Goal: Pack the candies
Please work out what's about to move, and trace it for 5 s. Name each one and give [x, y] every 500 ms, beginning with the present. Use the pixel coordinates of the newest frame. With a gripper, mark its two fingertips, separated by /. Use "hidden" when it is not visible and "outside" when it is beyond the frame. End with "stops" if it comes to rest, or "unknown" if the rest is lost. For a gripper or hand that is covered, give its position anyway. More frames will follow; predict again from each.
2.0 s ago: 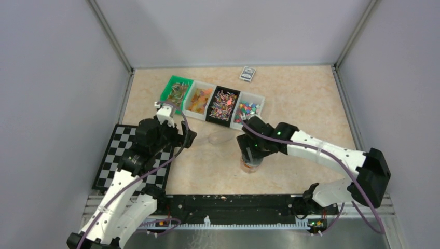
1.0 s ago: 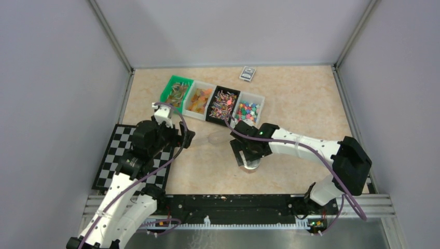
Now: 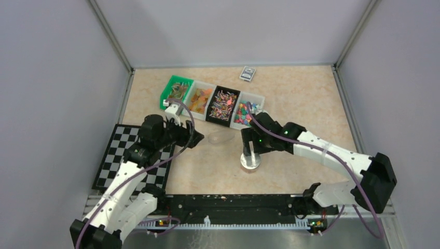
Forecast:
robot's left gripper: [191, 132]/[203, 136] [229, 155]/[236, 157] [237, 159]/[242, 160] [241, 157]/[244, 157] [242, 156]/[244, 157] [248, 150]/[249, 150] [241, 151]/[249, 152] stops
robot's right gripper: [245, 152]/[262, 148] [258, 156]/[266, 155] [258, 151]/[262, 151] [257, 152]/[259, 152] [257, 152]/[259, 152] [262, 157]/[264, 157] [261, 160]/[264, 161] [262, 160]/[263, 161] [260, 156]/[264, 158] [261, 146]/[261, 146] [257, 154]/[258, 154]

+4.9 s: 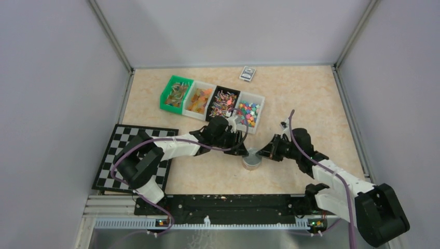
round silver lid: [252, 156] [252, 156] [252, 156] [252, 156] [250, 157] [249, 158] [248, 156] [247, 159] [246, 163] stops
clear candy jar: [252, 160] [252, 160] [252, 160] [252, 160] [250, 160] [249, 161] [248, 160] [247, 163] [246, 166] stops
robot's left gripper: [242, 153]/[247, 154] [243, 153]/[247, 153] [242, 153]/[248, 154] [240, 151]/[249, 152] [242, 156]/[247, 156] [241, 155]/[245, 155] [240, 154]/[241, 154] [238, 155]/[243, 155] [230, 152]/[241, 153] [230, 156]/[239, 157] [232, 161]/[238, 161]
robot's right gripper: [258, 154]/[258, 154] [260, 151]/[260, 151] [262, 139]/[262, 139] [261, 144]/[264, 145] [257, 151]/[258, 151] [255, 150]/[255, 150] [248, 145]/[249, 145] [250, 151]/[255, 152] [250, 137]/[261, 135] [249, 155]/[250, 154] [249, 166]/[250, 166]

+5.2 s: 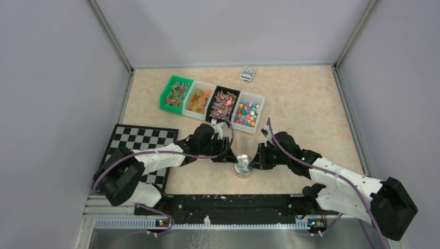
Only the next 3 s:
robot's left gripper: [233, 161]/[238, 161] [237, 159]/[239, 159] [234, 149]/[240, 150] [213, 98]/[226, 100] [180, 104]/[200, 109] [184, 123]/[201, 130] [184, 124]/[201, 130]
robot's right gripper: [249, 165]/[250, 165] [248, 163]/[248, 163] [247, 158]/[248, 158] [252, 119]/[269, 117] [279, 124]/[299, 125] [288, 128]/[307, 129] [289, 127]/[309, 129]

